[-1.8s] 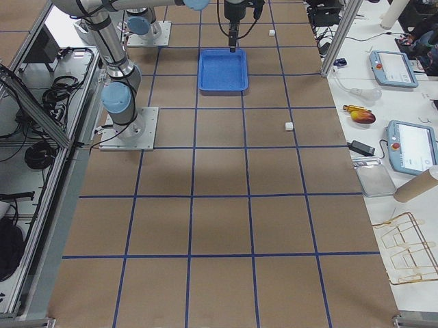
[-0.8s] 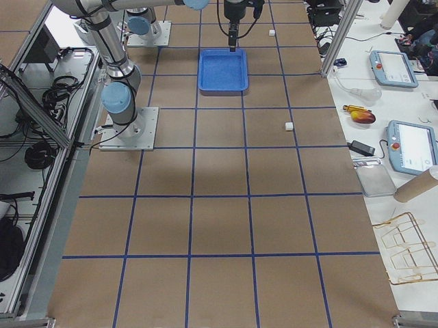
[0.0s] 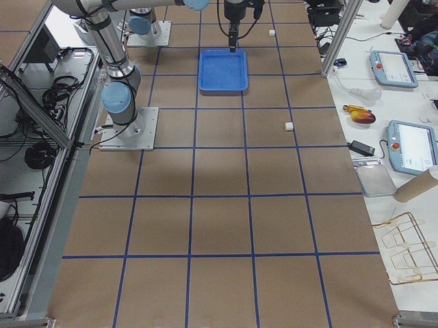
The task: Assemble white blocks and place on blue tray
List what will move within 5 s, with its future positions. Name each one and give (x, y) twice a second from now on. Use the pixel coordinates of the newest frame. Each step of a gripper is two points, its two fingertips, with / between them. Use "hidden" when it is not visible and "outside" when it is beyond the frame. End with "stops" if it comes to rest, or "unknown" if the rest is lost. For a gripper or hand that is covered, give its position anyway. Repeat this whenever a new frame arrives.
white block: (272, 32) (272, 32) (272, 32) (272, 32) (272, 32) (272, 32) (268, 31) (264, 30) (259, 28) (243, 39) (232, 51)
robot's left gripper: outside/(254, 4) (262, 6)/(261, 14) (273, 13)/(273, 21) (276, 24)/(275, 31) (273, 27)/(273, 35) (272, 31)/(272, 38) (273, 33)/(273, 37) (272, 29)/(272, 32) (259, 29)/(259, 32) (241, 37)/(241, 40) (231, 55)/(231, 59)
robot's right gripper: (235, 37)/(233, 51) (235, 38)/(233, 52) (239, 47)/(241, 62) (253, 72)/(258, 87) (270, 99)/(284, 110) (280, 110)/(298, 114) (282, 119)/(299, 120) (281, 121)/(298, 122) (278, 120)/(296, 121) (277, 123)/(295, 123) (280, 126)/(298, 126)

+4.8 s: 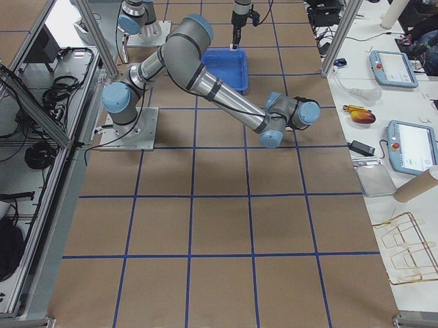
white block: (233, 47) (230, 55) (226, 64) hidden hidden hidden hidden hidden hidden hidden hidden
robot's left gripper: (234, 46)/(234, 50) (228, 61)/(228, 65) (226, 64)/(227, 68) (226, 67)/(226, 70) (224, 69)/(224, 74) (228, 61)/(228, 68) (226, 60)/(226, 64) (223, 64)/(223, 64) stops
robot's right gripper: (281, 125)/(298, 124) (278, 126)/(295, 126) (281, 126)/(292, 126) (283, 120)/(289, 120) (269, 99)/(275, 99) (244, 82)/(251, 83) (231, 78)/(237, 78) (223, 76)/(229, 76) (222, 72)/(228, 73) stops

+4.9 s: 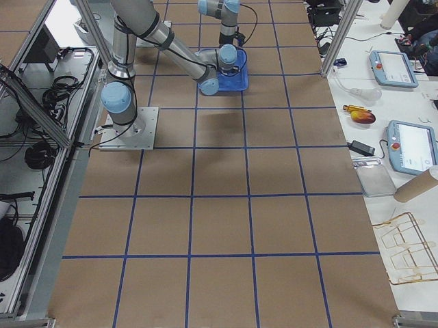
robot's left gripper: (222, 67)/(222, 67) (222, 67)/(222, 67) (222, 67)/(222, 67) (222, 66)/(222, 67) (222, 66)/(222, 66) (222, 67)/(222, 67) (222, 68)/(222, 68) (222, 68)/(222, 69) (222, 69)/(222, 69) (231, 55)/(231, 55) (236, 17)/(235, 20)
robot's right gripper: (222, 72)/(228, 73) (222, 71)/(228, 72) (221, 72)/(228, 73) (218, 70)/(233, 72) (228, 68)/(244, 71) (236, 61)/(253, 67) (235, 52)/(252, 62) (234, 45)/(245, 59) (232, 41)/(239, 54) (239, 39)/(243, 51) (240, 38)/(239, 51)

